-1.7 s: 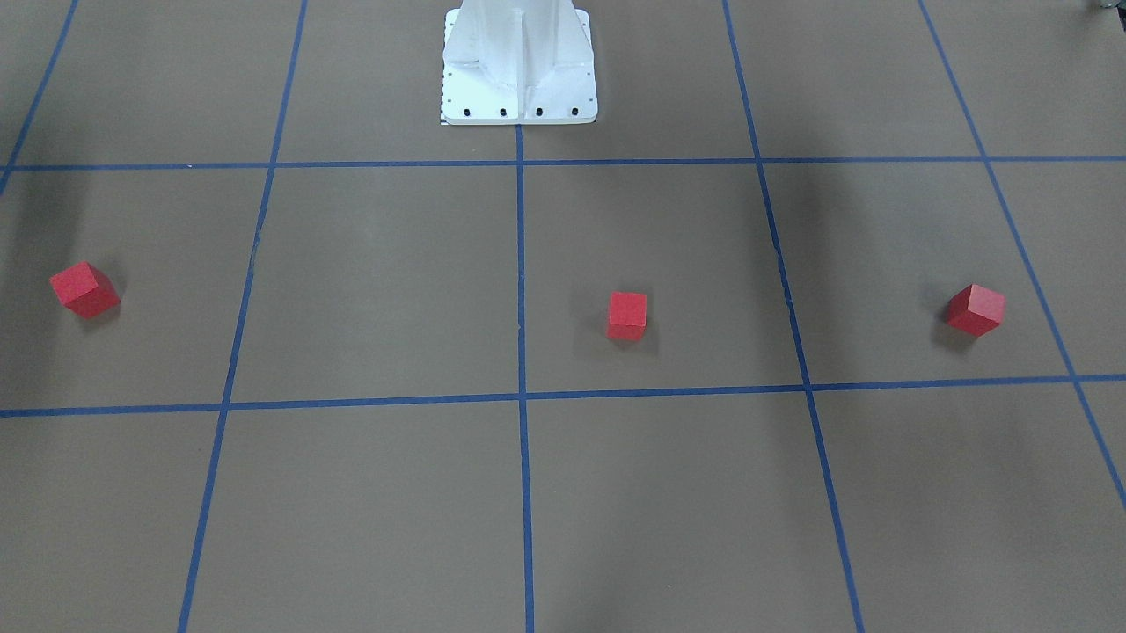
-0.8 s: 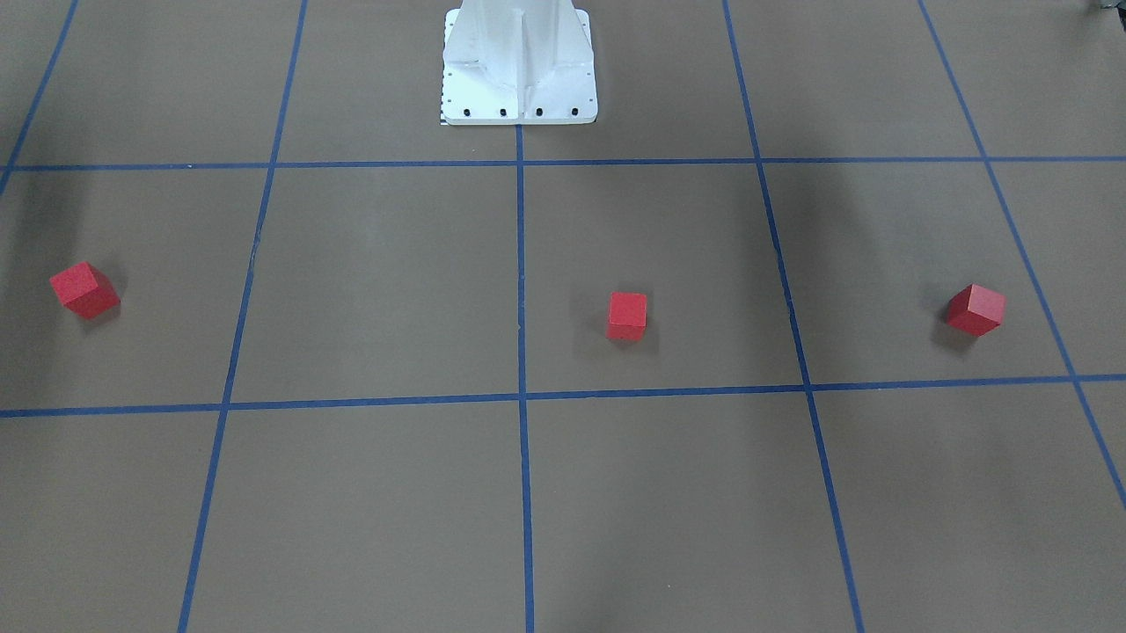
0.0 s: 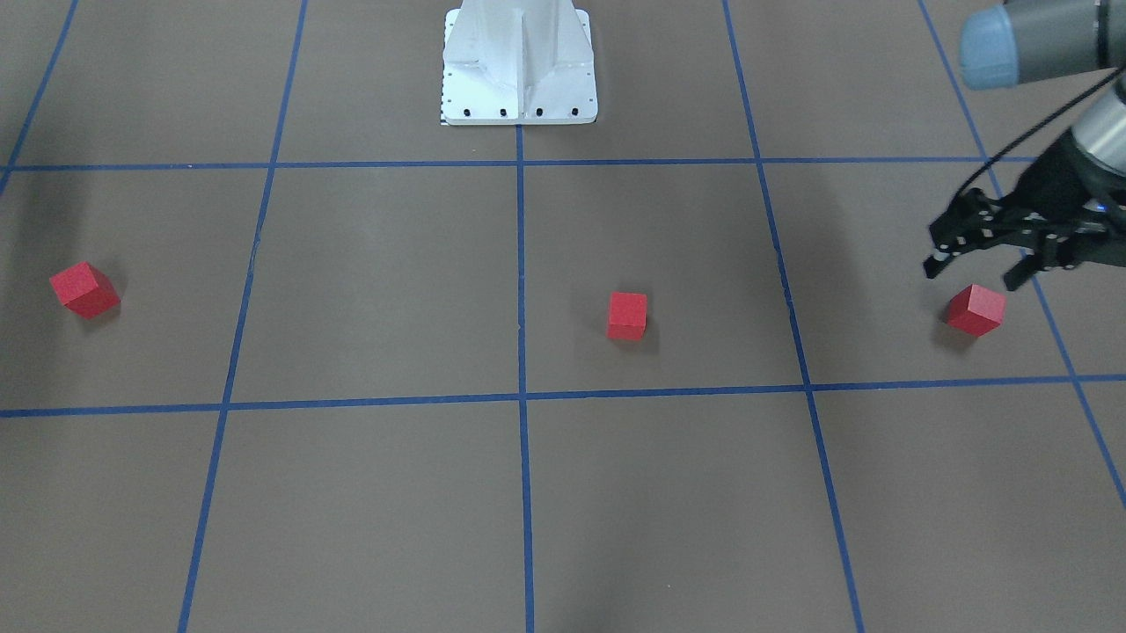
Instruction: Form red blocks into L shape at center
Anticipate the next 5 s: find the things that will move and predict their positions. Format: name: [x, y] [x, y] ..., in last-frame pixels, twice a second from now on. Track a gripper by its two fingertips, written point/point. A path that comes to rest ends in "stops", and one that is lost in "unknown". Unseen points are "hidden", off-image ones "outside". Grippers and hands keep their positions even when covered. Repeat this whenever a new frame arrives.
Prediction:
red block: [628, 315] [628, 315] [628, 315] [628, 315] [628, 315] [628, 316] [628, 318] [610, 326] [576, 339] [542, 353] [532, 355]
robot's left gripper: [1004, 286]/[930, 274] [777, 278]/[709, 274] [708, 314]/[643, 311] [680, 320]/[618, 314] [668, 312]/[608, 305] [658, 315]/[599, 309] [655, 322]/[602, 317] [623, 317]/[588, 317] [567, 332]/[531, 337] [552, 354]/[515, 358] [545, 359]/[508, 362]

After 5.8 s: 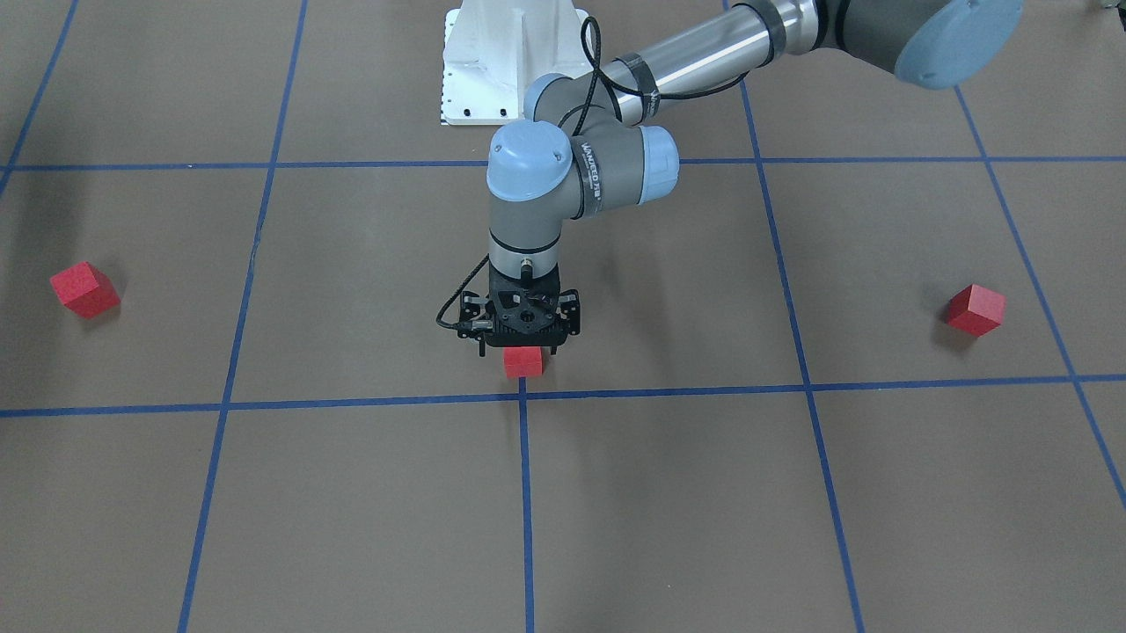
red block: [84, 290] [84, 290] [84, 290] [84, 290] [84, 290] [85, 290] [85, 289] [86, 289] [103, 311] [119, 334] [263, 303]
robot's left gripper: [550, 351]/[486, 352] [583, 362]/[509, 365] [739, 355]/[663, 360] [876, 339]/[802, 342] [923, 333]/[850, 333] [921, 332]/[848, 333] [922, 334]/[849, 335] [923, 335]/[850, 336] [921, 334]/[849, 336] [943, 336]/[870, 336] [1030, 338]/[953, 331]
robot's right gripper: outside outside outside [52, 265]/outside [102, 260]/[43, 297] [105, 259]/[48, 295] [110, 262]/[54, 296] [104, 274]/[67, 296] [82, 282]/[46, 301] [130, 318]/[88, 338] [324, 307]/[283, 321]

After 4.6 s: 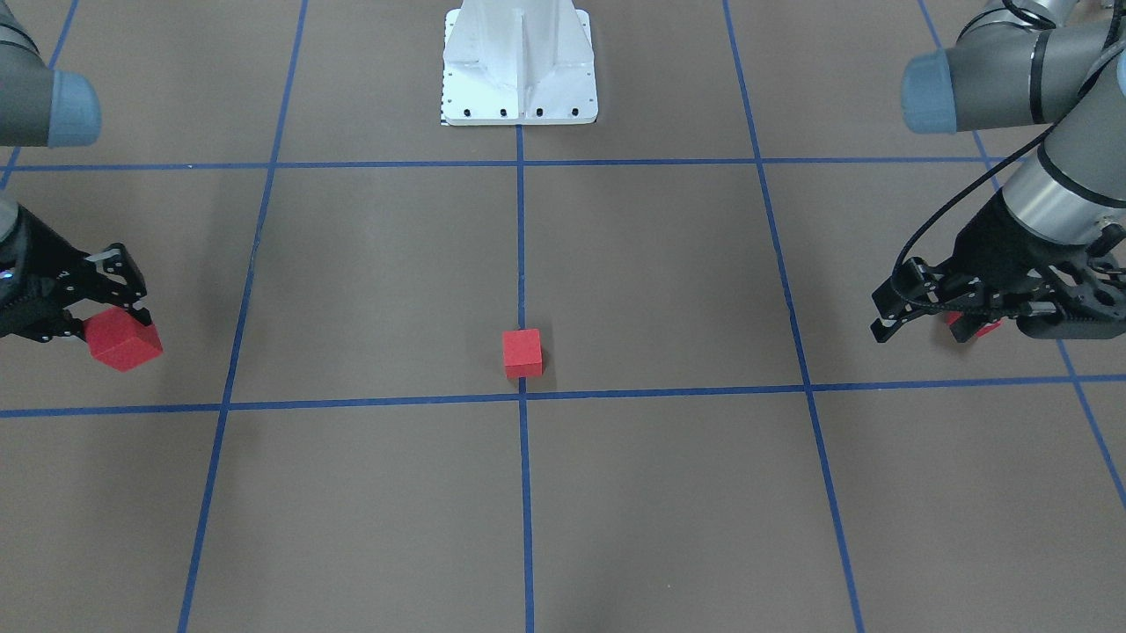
red block: [121, 338] [287, 297] [452, 256] [508, 261] [523, 277] [516, 297] [517, 306] [520, 309] stops
robot's left gripper: [953, 336]/[879, 335] [1039, 337]/[961, 330] [1052, 333]/[976, 326] stops
robot's right gripper: [149, 322]/[106, 342] [359, 299]/[318, 312] [489, 246]/[452, 255] [543, 254]/[507, 259] [538, 278]/[503, 281] [528, 299]/[493, 302] [533, 303]/[498, 306] [535, 307]/[500, 311] [535, 312]/[500, 316] stops

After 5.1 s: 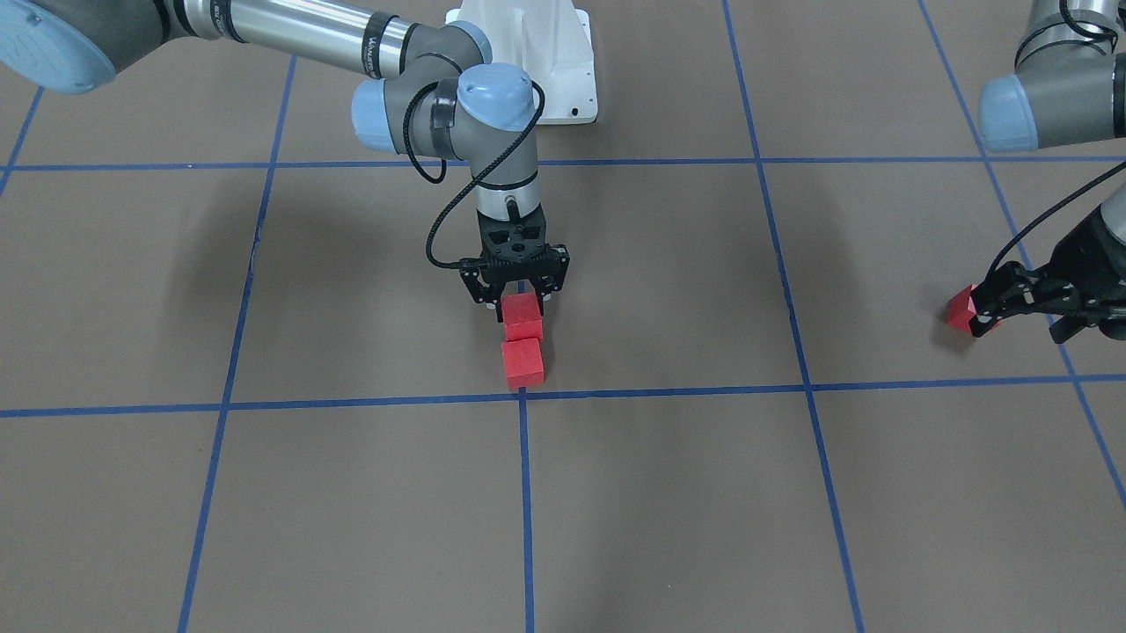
robot's left gripper: [1052, 338]/[976, 331] [1053, 338]/[977, 331] [1053, 338]/[977, 331] [1053, 337]/[977, 331] [1053, 337]/[977, 331] [1053, 337]/[977, 331] [1053, 337]/[977, 331] [1054, 335]/[979, 328] [1062, 317]/[992, 312] [1071, 286]/[1003, 274] [1067, 277]/[1003, 260]
robot's right gripper: [538, 315]/[502, 321] [536, 317]/[501, 323] [535, 319]/[500, 324] [534, 320]/[499, 326] [532, 322]/[497, 327] [533, 322]/[494, 328] [539, 320]/[486, 328] [549, 320]/[485, 330] [518, 317]/[448, 328] [455, 320]/[380, 333] [441, 324]/[365, 337]

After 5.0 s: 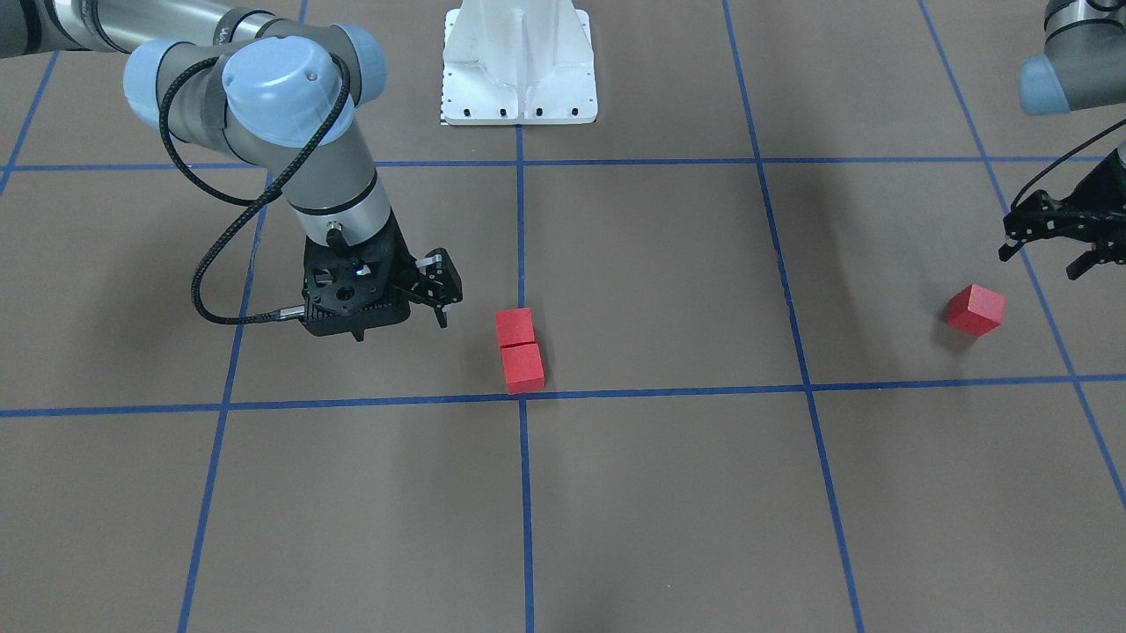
red block: [975, 309] [975, 309] [975, 309] [975, 309] [975, 309] [975, 309] [975, 309] [972, 313] [966, 318] [943, 334] [912, 355]
robot's left gripper: [1067, 276]/[1003, 259] [1037, 295]/[977, 273] [1008, 298]/[951, 275] [1012, 300]/[955, 278] [1020, 310]/[961, 290] [1020, 315]/[961, 295] [1002, 312]/[945, 292] [999, 310]/[949, 293] [984, 312]/[950, 300] [971, 341]/[936, 327] [956, 375]/[918, 354]

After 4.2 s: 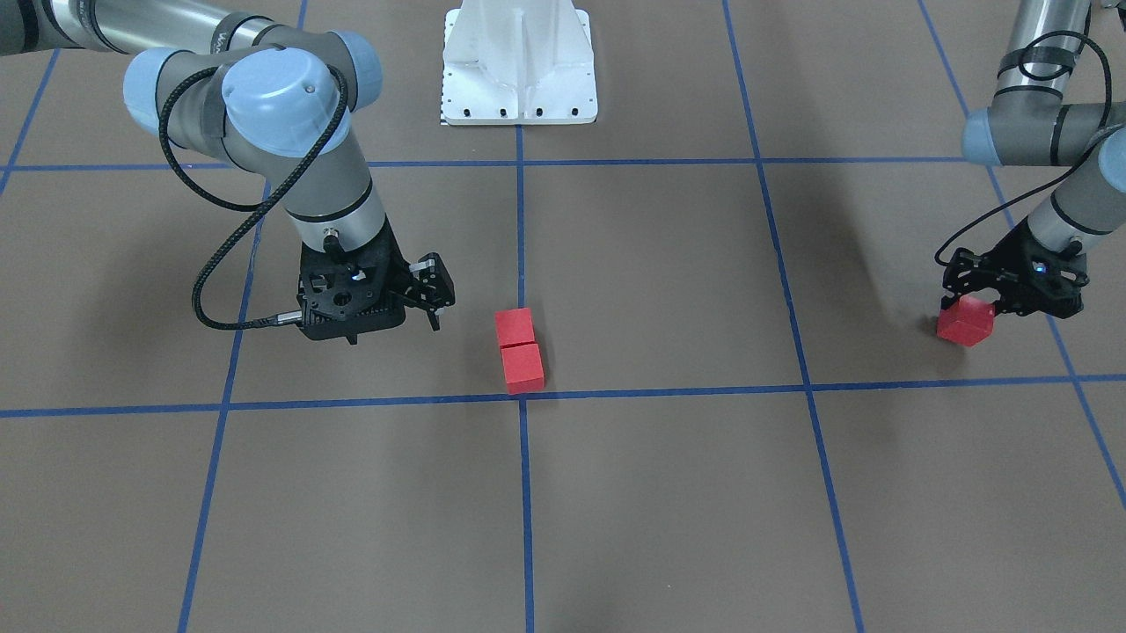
red block: [964, 320] [933, 341] [901, 362] [868, 382] [797, 381] [728, 378] [671, 370] [623, 364] [597, 362] [572, 361] [561, 360]
robot's left gripper: [979, 320]/[945, 307] [970, 353]/[934, 338] [946, 384]/[908, 362] [886, 390]/[851, 364] [835, 392]/[802, 364] [750, 389]/[721, 358] [702, 390]/[683, 354] [633, 378]/[624, 342] [601, 386]/[593, 351] [584, 379]/[575, 345] [579, 378]/[570, 345]
robot's right gripper: [434, 327]/[358, 340] [434, 327]/[359, 340] [431, 329]/[356, 342] [427, 332]/[351, 344] [404, 342]/[326, 353] [268, 367]/[186, 379] [110, 375]/[27, 387] [49, 369]/outside stops

